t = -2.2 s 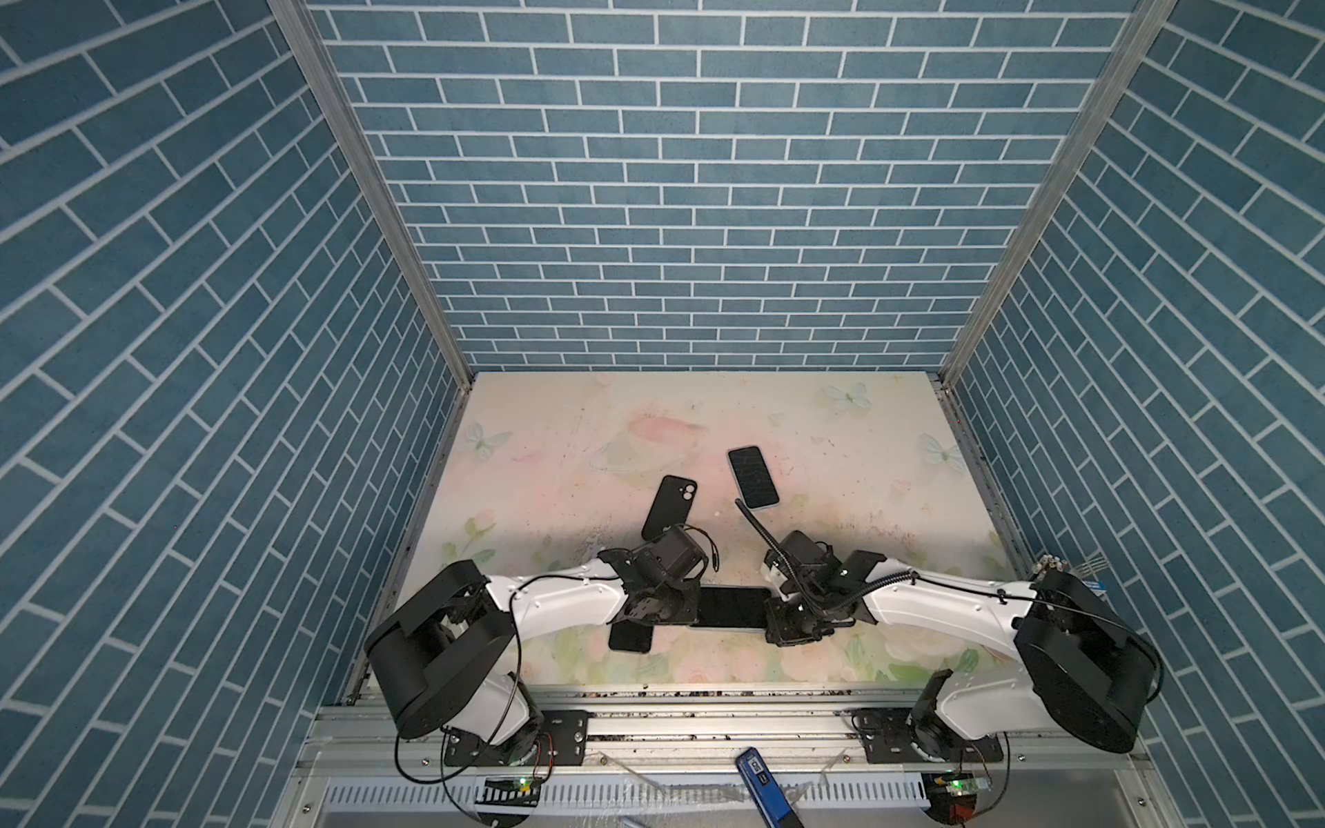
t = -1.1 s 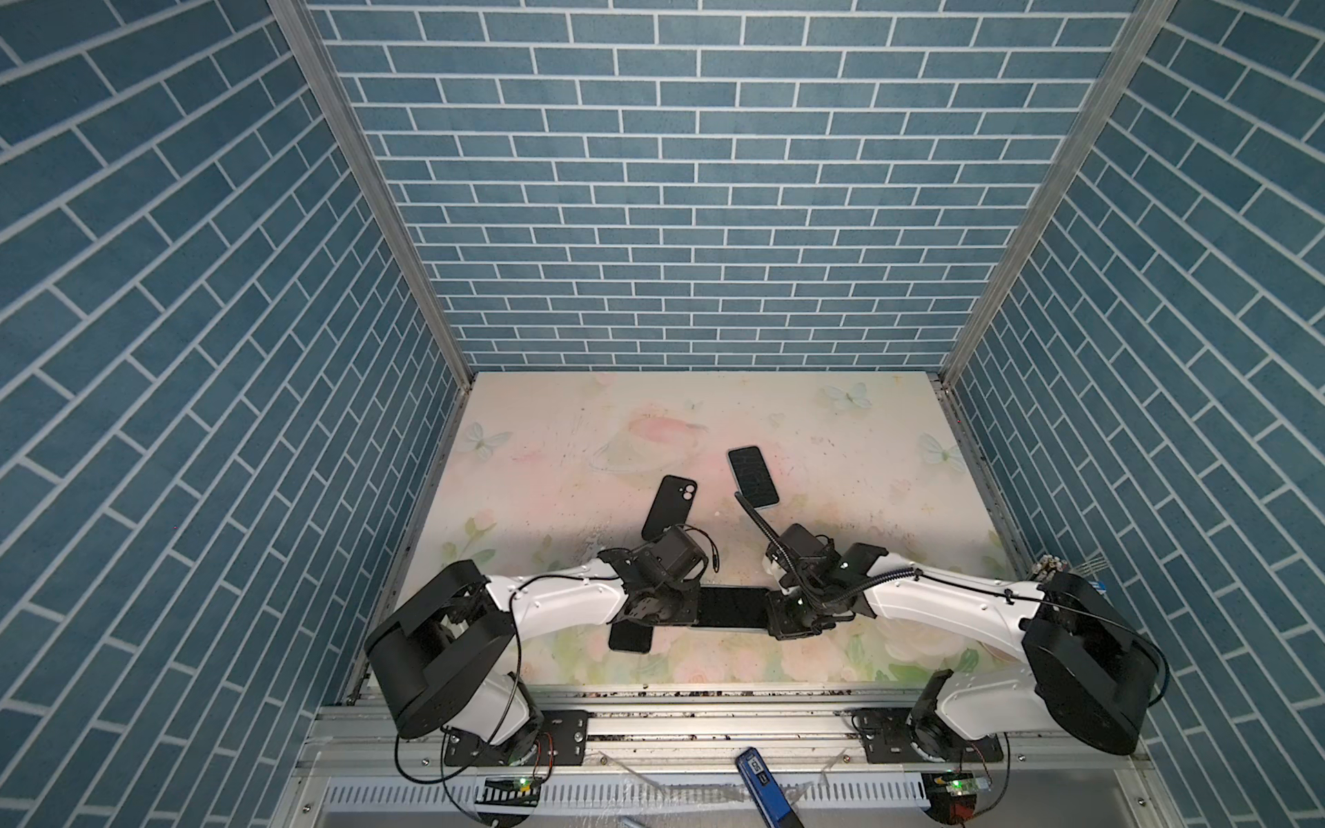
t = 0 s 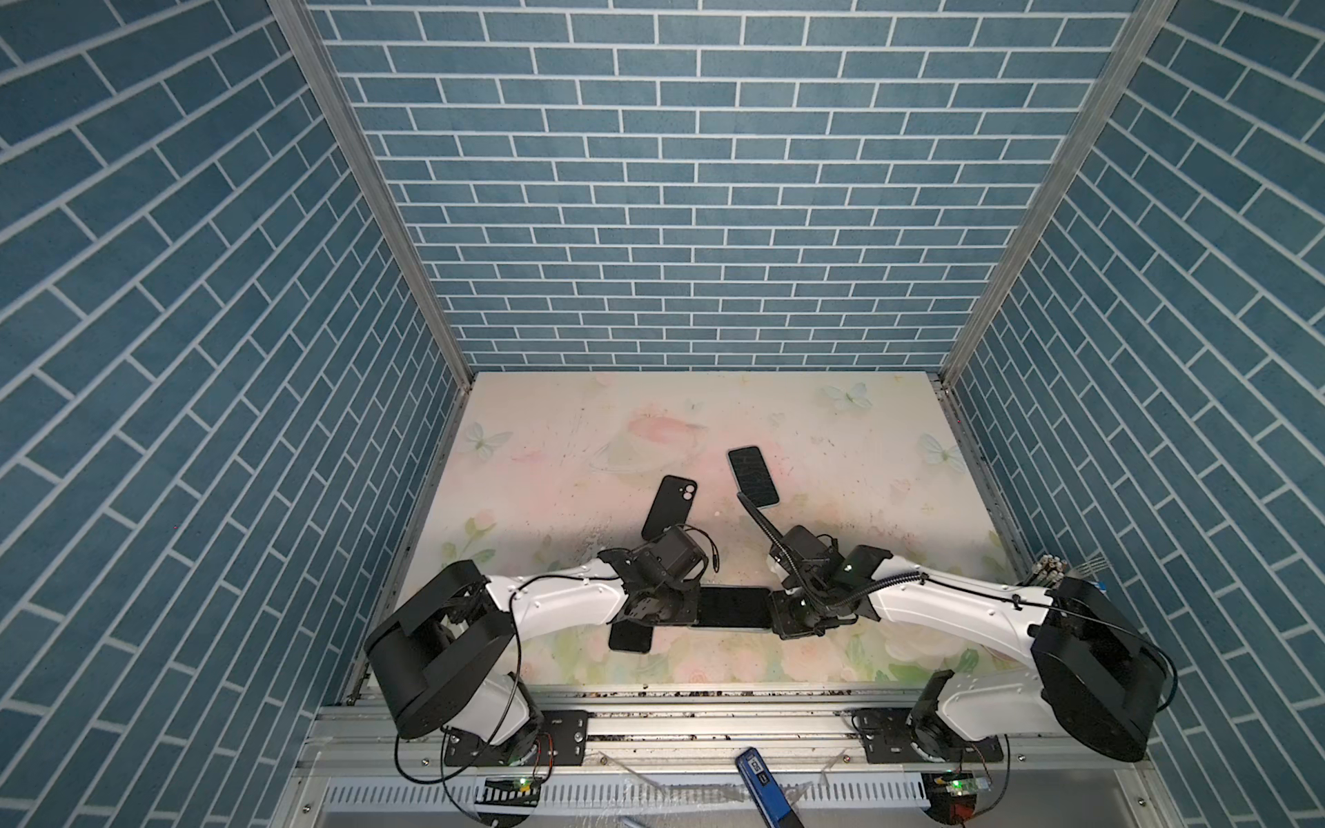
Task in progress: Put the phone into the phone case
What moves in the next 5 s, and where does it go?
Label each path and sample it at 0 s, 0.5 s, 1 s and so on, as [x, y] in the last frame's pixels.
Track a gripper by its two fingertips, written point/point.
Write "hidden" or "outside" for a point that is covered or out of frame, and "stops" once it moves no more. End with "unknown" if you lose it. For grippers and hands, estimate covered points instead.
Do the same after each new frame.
black phone with pale rim: [729, 607] [729, 607] [729, 607] [729, 607] [729, 607] [730, 608] [744, 614] [749, 611] [756, 607] [758, 607] [772, 607]
robot's left gripper: [686, 613]/[696, 613] [686, 613]/[696, 613] [686, 613]/[696, 613] [685, 613]/[695, 613] [692, 634]/[703, 635] [717, 639]/[728, 640] [724, 630]/[735, 630] [725, 622]/[736, 622] [735, 604]/[745, 605] [728, 623]/[738, 624] [749, 629]/[759, 630]
robot's right gripper: [773, 629]/[779, 628] [770, 626]/[774, 626] [771, 627]/[773, 627] [772, 626]/[779, 625] [761, 566]/[769, 564] [754, 580]/[760, 579] [762, 598]/[766, 598] [769, 614]/[774, 614] [777, 621]/[784, 621] [779, 637]/[788, 637] [789, 636]/[799, 637]

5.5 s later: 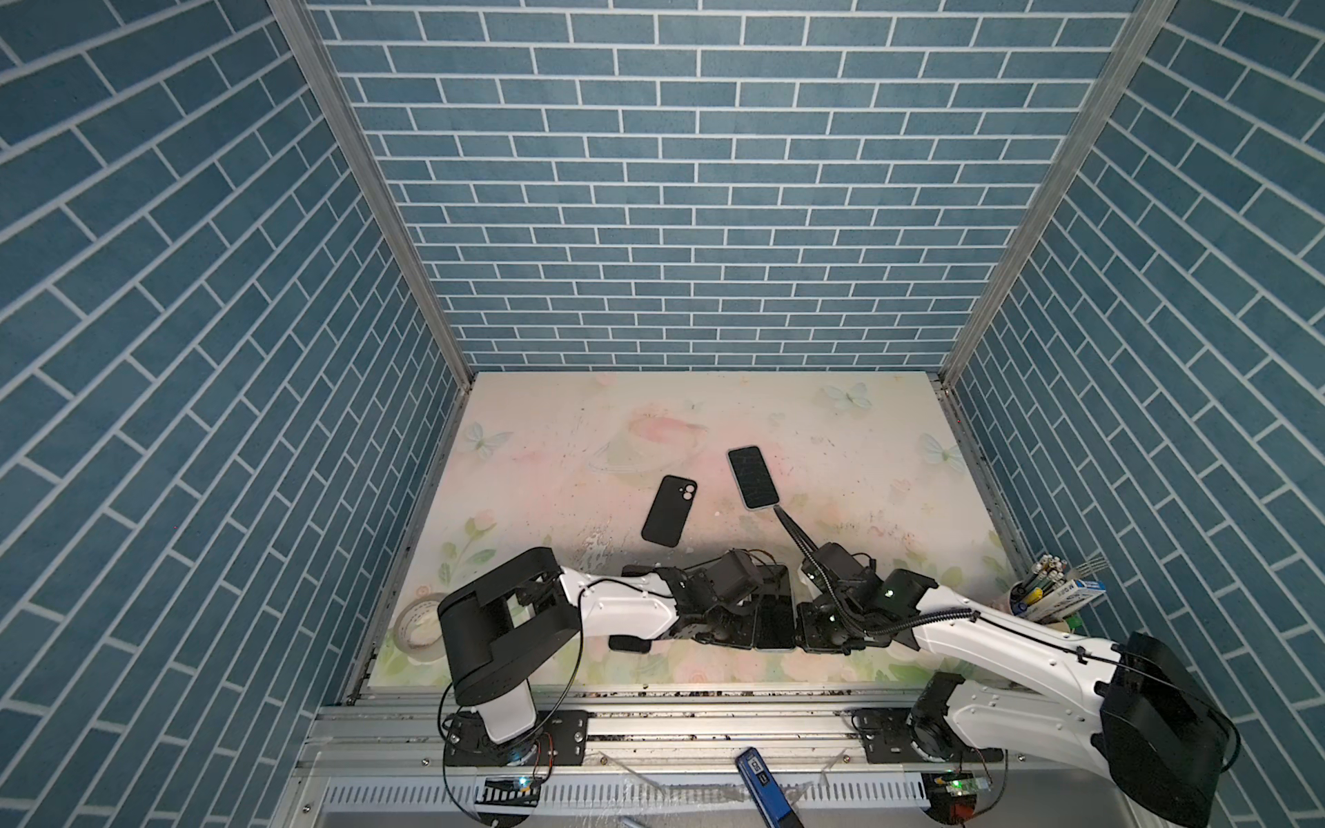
robot's left gripper: [750, 635]/[761, 637] [752, 638]/[763, 639] [753, 638]/[763, 639] [753, 638]/[764, 639] [755, 639]/[765, 641] [756, 640]/[766, 641] [755, 640]/[766, 642] [755, 640]/[766, 642] [706, 600]/[737, 606] [549, 551]/[607, 551] [483, 583]/[545, 582]
robot's right gripper: [794, 641]/[801, 641] [793, 643]/[798, 643] [794, 644]/[797, 644] [795, 646]/[797, 646] [791, 642]/[803, 642] [798, 630]/[809, 630] [797, 641]/[802, 641] [801, 642]/[801, 642] [783, 618]/[829, 613] [760, 604]/[806, 601] [747, 599]/[798, 598]

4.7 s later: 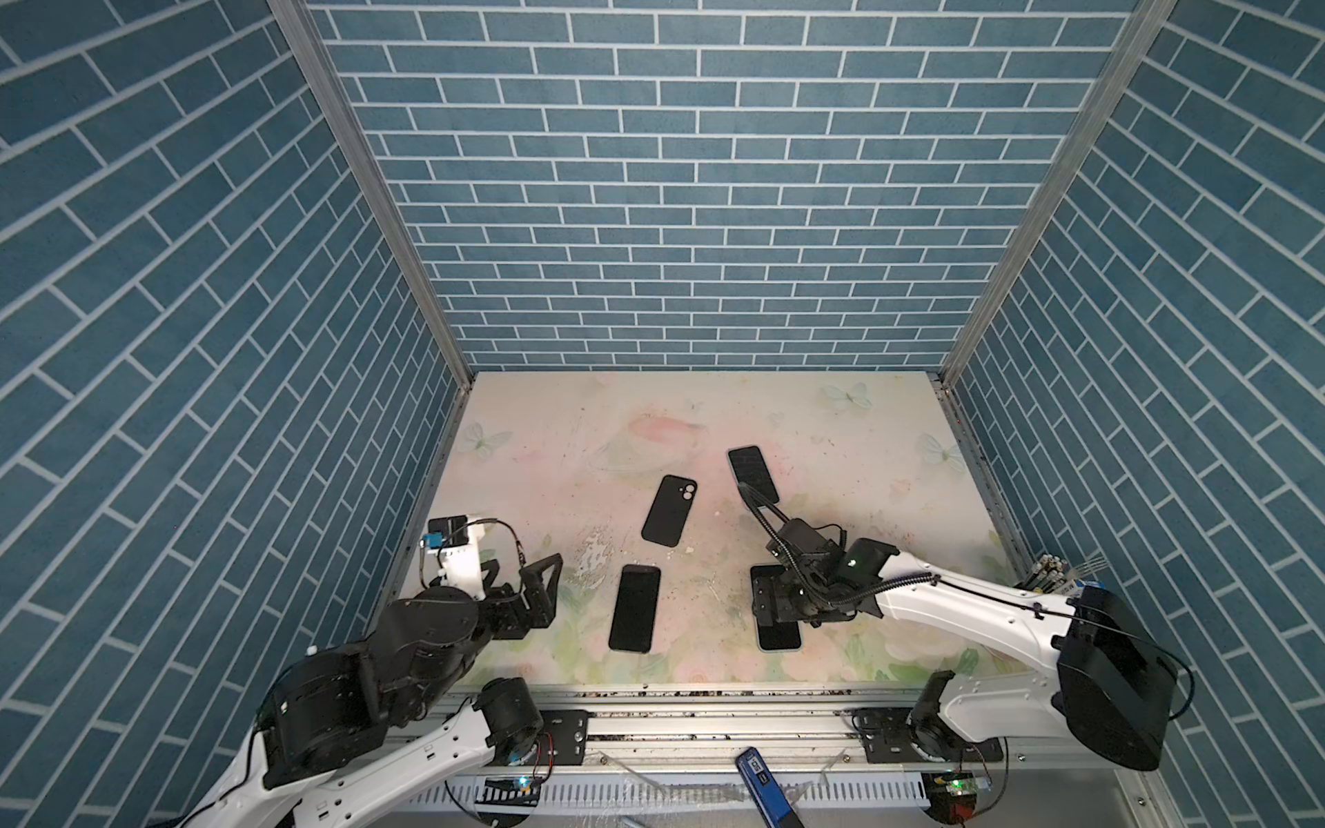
black phone with pale rim: [776, 607] [776, 607] [777, 606] [784, 600] [809, 544] [812, 482] stops
robot's left gripper: [502, 563]/[562, 559] [480, 584]/[543, 583] [489, 586]/[552, 581] [493, 586]/[555, 581] [491, 587]/[553, 580] [490, 587]/[552, 579] [489, 587]/[551, 579] [491, 587]/[553, 578] [499, 585]/[561, 578] [506, 583]/[569, 577] [523, 582]/[584, 579]
robot's right gripper: [755, 610]/[805, 608] [749, 604]/[801, 603] [753, 617]/[806, 615] [758, 615]/[799, 614] [790, 553]/[829, 553] [794, 493]/[828, 488] [787, 483]/[820, 477] [787, 479]/[831, 473] [743, 528]/[788, 526] [745, 598]/[793, 592] [705, 547]/[743, 548]

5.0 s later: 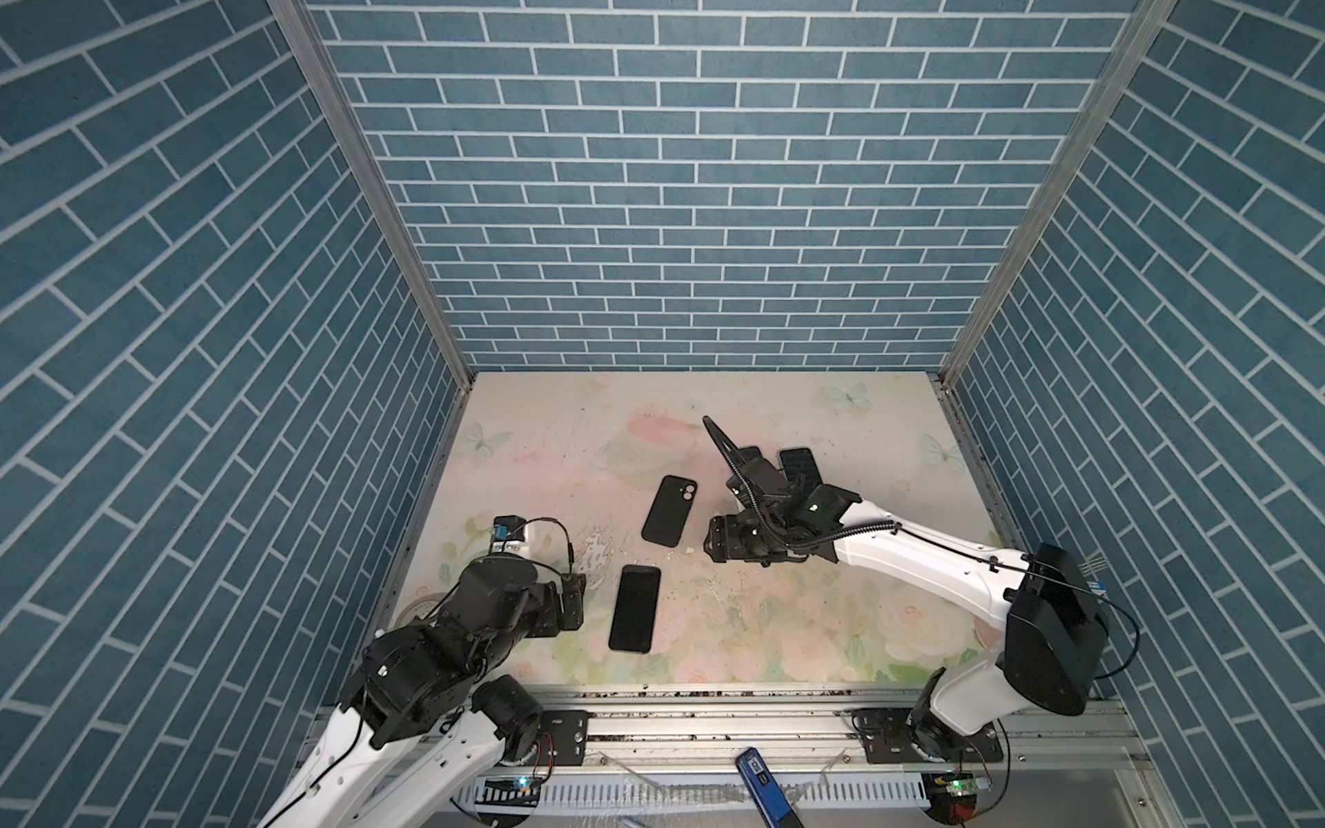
black phone case with camera cutout: [669, 509] [669, 509] [669, 509] [669, 509] [669, 509] [683, 527] [700, 550] [711, 567] stops
robot's left gripper: [523, 582]/[584, 579] [534, 581]/[594, 581] [533, 581]/[593, 581] [532, 581]/[593, 580] [531, 580]/[592, 579] [535, 581]/[595, 580] [558, 553]/[618, 563] [577, 553]/[634, 556] [585, 625]/[634, 610] [590, 640]/[633, 614] [632, 639]/[675, 618]
robot's right gripper: [705, 547]/[743, 548] [661, 510]/[694, 522] [692, 521]/[728, 524] [693, 513]/[724, 512] [674, 528]/[698, 528] [709, 552]/[714, 551] [742, 568]/[742, 568] [739, 580]/[763, 560] [732, 562]/[778, 559] [771, 532]/[816, 536] [763, 536]/[803, 539]

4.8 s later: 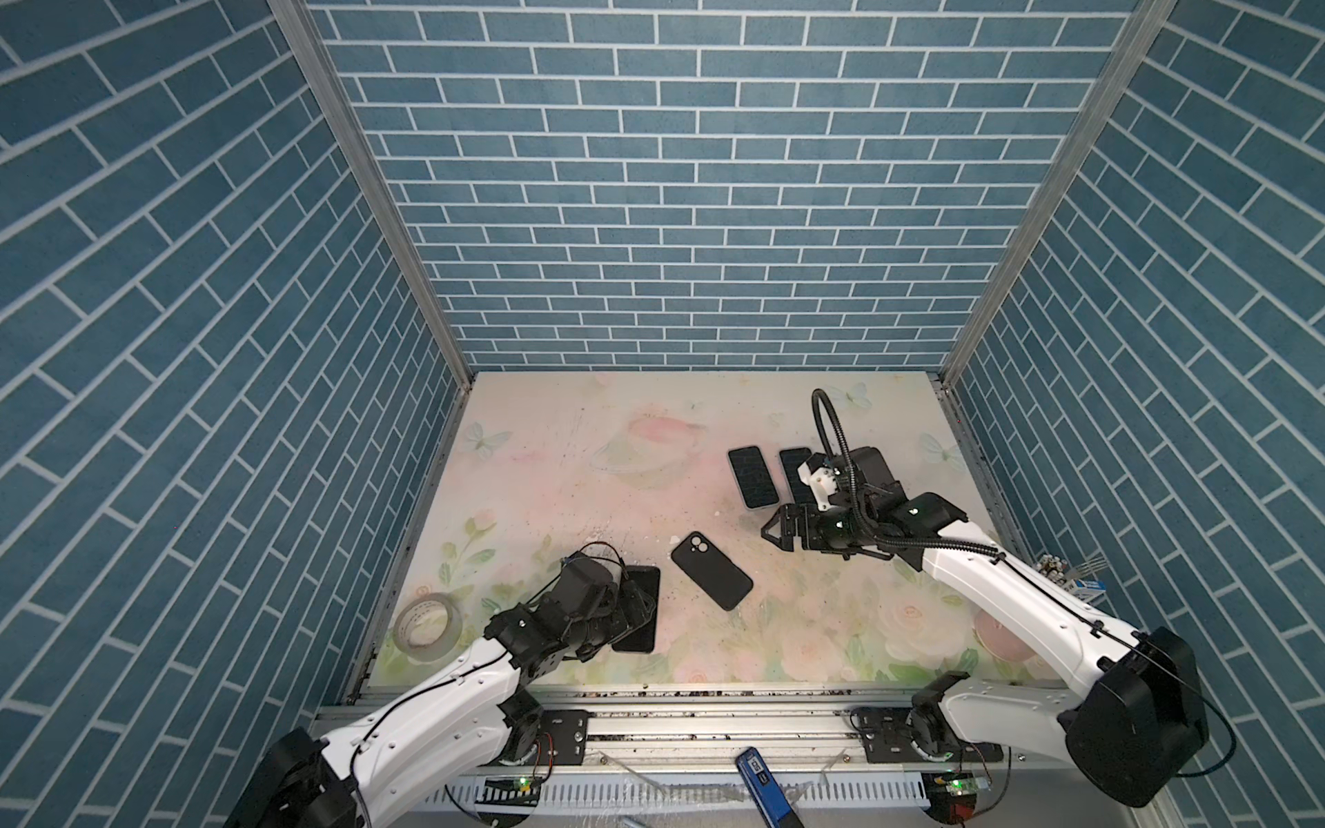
black phone: [636, 609] [642, 611] [648, 614] [650, 615] [650, 615] [650, 615] [651, 615] [663, 609] [722, 585] [761, 570] [752, 556]
robot's left gripper: [613, 633]/[654, 606] [637, 623]/[679, 602] [585, 548]/[642, 551] [534, 572]/[590, 584] [513, 564]/[573, 565] [508, 562]/[568, 558] [508, 563]/[568, 558] [489, 562]/[552, 551] [526, 535]/[587, 525] [585, 513]/[637, 505] [636, 517]/[677, 511]
robot's right gripper: [763, 533]/[805, 536] [739, 566]/[780, 560] [656, 598]/[698, 581] [626, 626]/[674, 602] [633, 628]/[680, 603] [632, 629]/[680, 604] [633, 631]/[674, 610] [646, 628]/[681, 606] [711, 581]/[746, 561] [757, 584]/[788, 560] [744, 571]/[772, 542]

